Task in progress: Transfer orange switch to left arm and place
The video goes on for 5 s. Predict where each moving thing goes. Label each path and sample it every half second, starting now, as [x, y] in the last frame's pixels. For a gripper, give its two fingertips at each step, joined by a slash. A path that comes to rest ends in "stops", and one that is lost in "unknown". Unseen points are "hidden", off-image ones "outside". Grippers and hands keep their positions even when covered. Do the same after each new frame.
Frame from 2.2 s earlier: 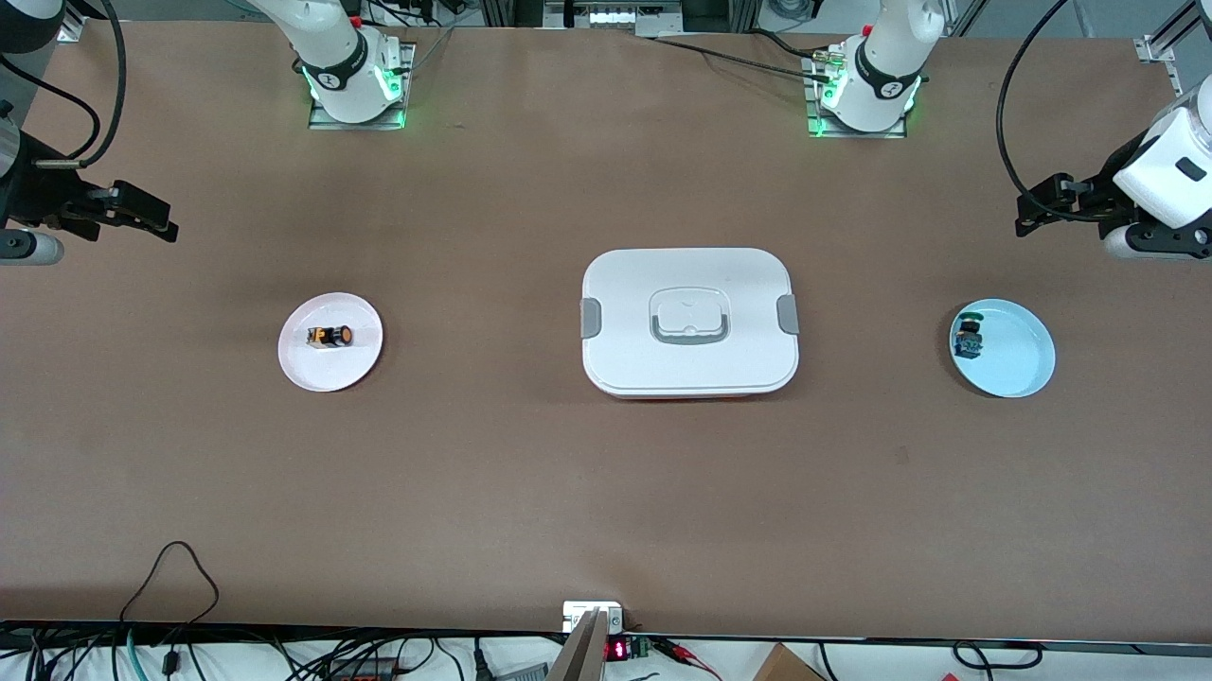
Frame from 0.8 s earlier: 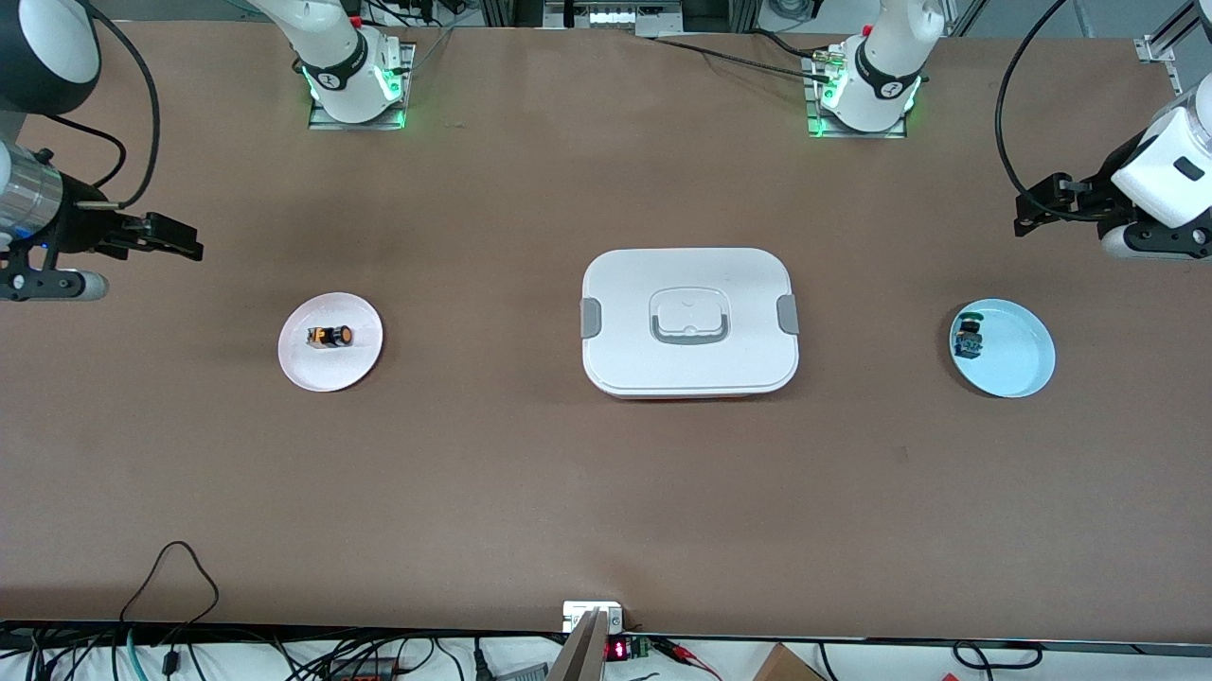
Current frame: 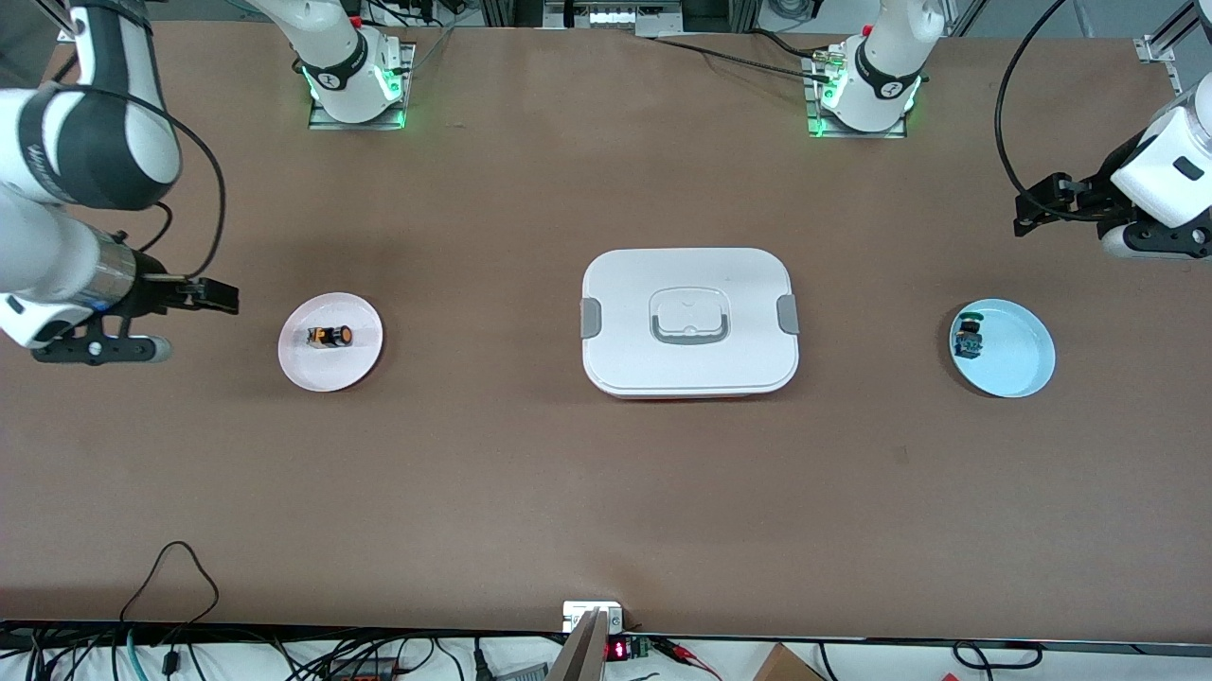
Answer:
robot's right gripper: [169, 308]/[234, 308] [210, 329]/[270, 328] [251, 336]/[304, 335] [283, 344]/[332, 340] [295, 344]/[341, 334] [299, 338]/[344, 328] [301, 335]/[346, 326] [301, 333]/[346, 325] [307, 332]/[350, 327] stops

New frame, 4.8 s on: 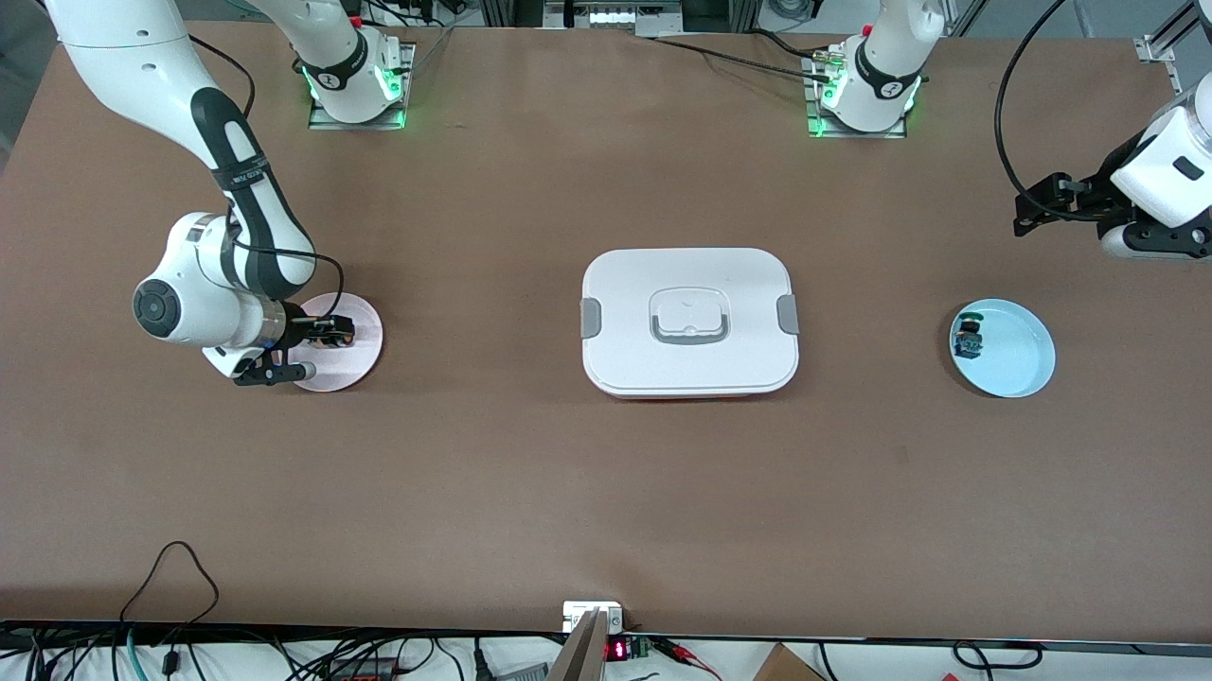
orange and black switch: [330, 337] [325, 339] [305, 344] [313, 344] [381, 311] [515, 249] [610, 209] [643, 195] [667, 183] [673, 179] [676, 173]
robot's left gripper: [1018, 229]/[1095, 233] [1018, 229]/[1095, 233] [1018, 229]/[1095, 233] [1019, 229]/[1095, 232] [1003, 221]/[1076, 226] [915, 207]/[969, 220] [849, 159]/[875, 185] [777, 159]/[779, 193] [682, 175]/[683, 206] [667, 177]/[669, 201] [664, 173]/[665, 186]
robot's right gripper: [316, 334]/[348, 330] [312, 342]/[344, 337] [286, 348]/[322, 339] [297, 351]/[335, 329] [361, 332]/[393, 292] [508, 277]/[527, 225] [617, 232]/[625, 175] [659, 221]/[662, 160] [677, 211]/[677, 151] [684, 207]/[682, 147] [687, 203]/[685, 144]

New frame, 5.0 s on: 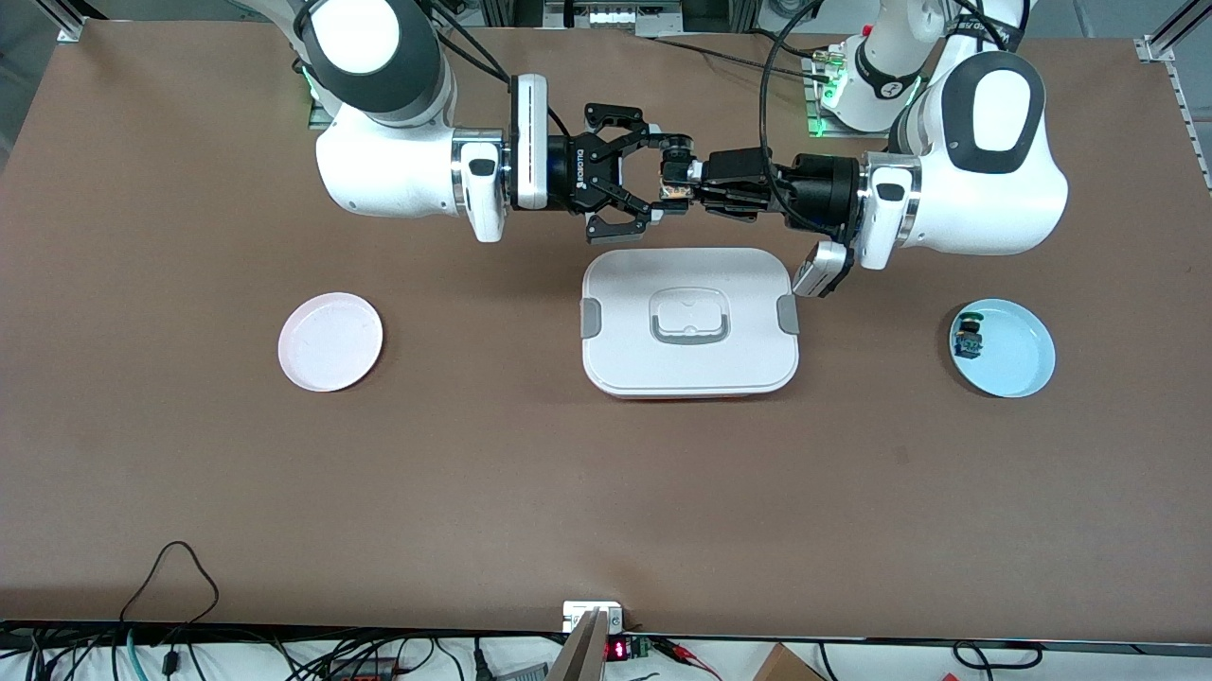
orange and black switch: [676, 172] [676, 172] [684, 171] [737, 200] [818, 232] [880, 262] hidden hidden hidden hidden [1019, 358]
robot's left gripper: [664, 173]/[665, 186] [664, 173]/[665, 186] [670, 176]/[671, 189] [718, 205]/[726, 219] [799, 237]/[814, 252] [874, 263]/[890, 280] [941, 287]/[952, 307] [1016, 325]/[1021, 345] [1020, 347]/[1023, 365] stops
robot's right gripper: [687, 203]/[685, 144] [687, 204]/[685, 142] [683, 213]/[680, 134] [659, 235]/[660, 155] [581, 261]/[580, 183] [478, 283]/[473, 210] [427, 284]/[433, 220] [377, 281]/[407, 242] [284, 282]/[339, 265] [156, 288]/[227, 279] [86, 262]/[163, 261]

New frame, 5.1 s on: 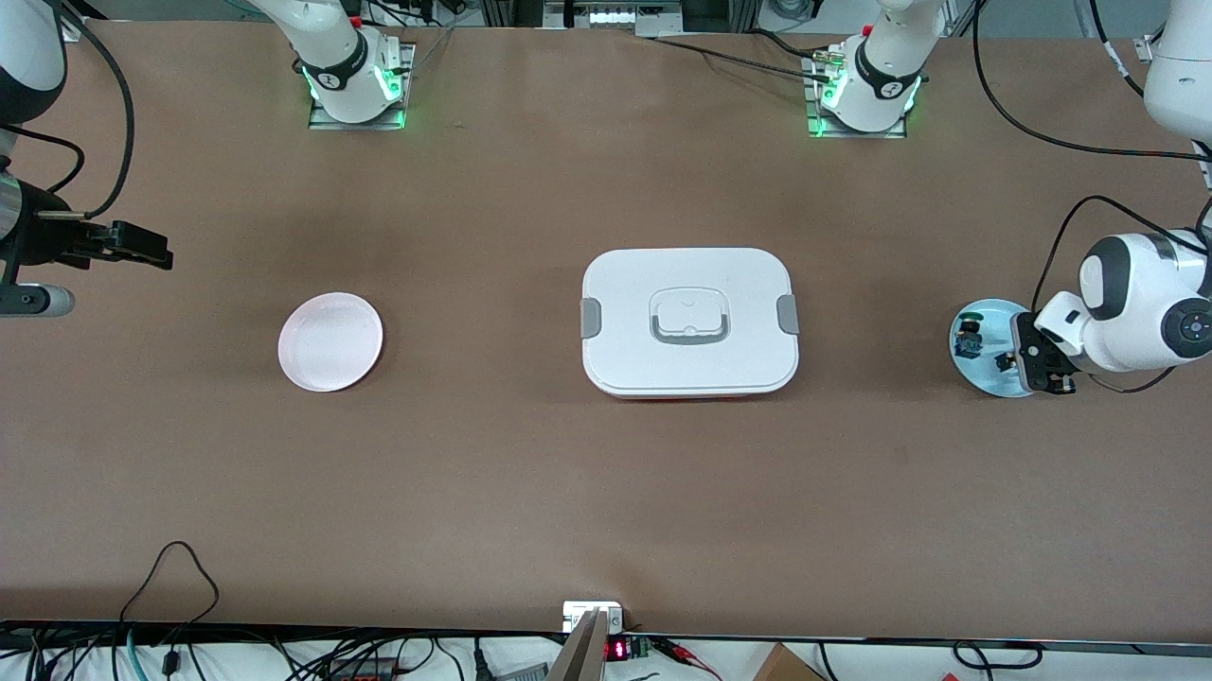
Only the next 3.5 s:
robot's left gripper: [1021, 343]/[1026, 372] [1018, 321]/[1028, 371] [1021, 295]/[1051, 346] [991, 288]/[1048, 322] [988, 271]/[1057, 283] [1018, 278]/[1092, 272] [1020, 269]/[1095, 272] [1024, 268]/[1100, 272]
robot's right gripper: [91, 262]/[167, 262] [109, 269]/[180, 270] [97, 256]/[169, 256] [85, 251]/[159, 254] [88, 253]/[164, 252] [90, 244]/[165, 244] [88, 236]/[164, 236] [94, 228]/[168, 228]

